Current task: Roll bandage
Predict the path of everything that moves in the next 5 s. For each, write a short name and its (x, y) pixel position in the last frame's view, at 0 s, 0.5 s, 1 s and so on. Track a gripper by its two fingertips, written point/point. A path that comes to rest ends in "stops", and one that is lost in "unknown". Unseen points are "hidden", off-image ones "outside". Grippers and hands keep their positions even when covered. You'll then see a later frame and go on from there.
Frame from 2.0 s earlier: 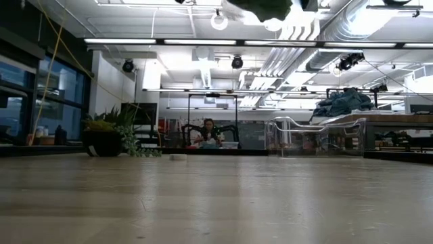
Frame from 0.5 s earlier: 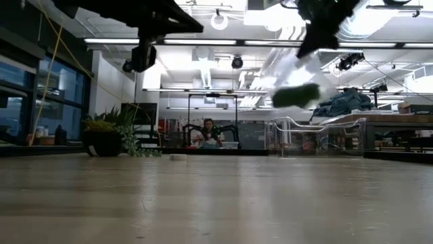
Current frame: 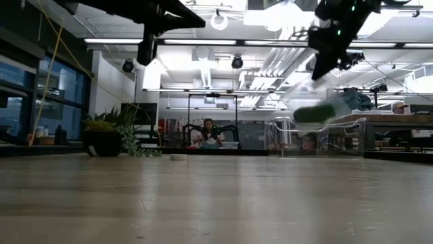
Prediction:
clear bag with green bandage roll: (315, 103) (316, 127) (318, 135) (320, 138) (314, 139) (304, 139) (295, 140) (236, 138) (191, 134) (188, 134) (202, 135)
clear plastic bin: (315, 138) (315, 138) (315, 138) (315, 138) (308, 137) (297, 136) (287, 135) (221, 127) (158, 115) (154, 114) (178, 115)
robot's left gripper: (205, 26)/(205, 25) (207, 15)/(207, 15) (208, 22)/(208, 22) (208, 25)/(208, 24) (209, 21)/(209, 20) (209, 18)/(209, 18) (209, 16)/(209, 15) outside outside outside (33, 136)/(33, 136)
robot's right gripper: (313, 79)/(313, 79) (303, 106)/(303, 106) (321, 108)/(329, 110) (315, 110)/(324, 112) (322, 124)/(322, 124) (325, 126)/(325, 126) (298, 130)/(298, 130) (249, 94)/(249, 94) (301, 109)/(301, 109) (286, 117)/(286, 117) (291, 108)/(291, 108)

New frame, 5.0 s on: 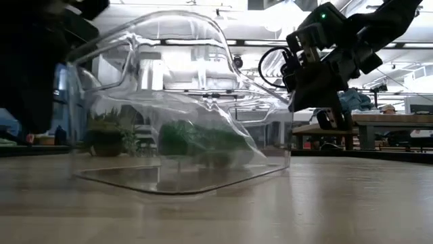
clear bag with green bandage roll: (203, 136) (145, 123) (143, 123) (140, 123) (157, 126) (189, 130) (220, 134) (216, 134) (213, 135) (207, 136) (201, 137)
clear plastic bin: (179, 115) (186, 119) (190, 120) (195, 121) (197, 122) (197, 121) (198, 121) (194, 123) (191, 126) (184, 126) (177, 126)
robot's left gripper: (41, 136)/(41, 136) (101, 121)/(101, 121) outside outside outside (71, 122)/(71, 122) (80, 110)/(80, 110) (113, 97)/(113, 97) (124, 76)/(124, 76) (130, 40)/(130, 40) outside
robot's right gripper: (291, 109)/(291, 109) (300, 101)/(300, 101) (275, 108)/(275, 108) (277, 104)/(277, 104) (259, 113)/(259, 113) (258, 98)/(258, 98) (282, 104)/(282, 104) (288, 106)/(288, 106) (279, 106)/(279, 106) (282, 91)/(282, 91) (303, 36)/(303, 36)

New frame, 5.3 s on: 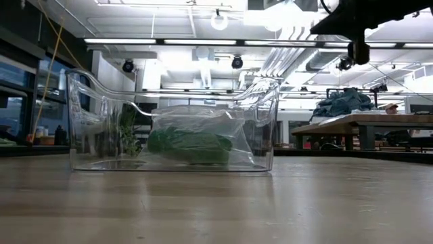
robot's left gripper: outside outside (139, 23)/(139, 23) (120, 36)/(120, 36) (119, 58)/(119, 58) (118, 62)/(118, 62) stops
robot's right gripper: (311, 31)/(311, 31) (289, 21)/(289, 21) (289, 29)/(289, 29) (290, 33)/(290, 33) (310, 11)/(310, 11) (325, 2)/(325, 2) outside (340, 33)/(340, 33) (348, 129)/(348, 129) (349, 127)/(349, 127) (345, 72)/(345, 72)

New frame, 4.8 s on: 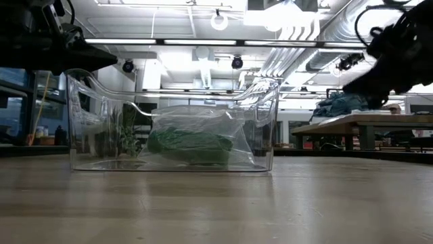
robot's left gripper: (118, 62)/(118, 62) (118, 62)/(118, 62) (111, 47)/(111, 47) (110, 47)/(110, 47) (110, 55)/(110, 55) stops
robot's right gripper: (344, 93)/(344, 93) (346, 67)/(346, 67) (347, 72)/(347, 72) stops

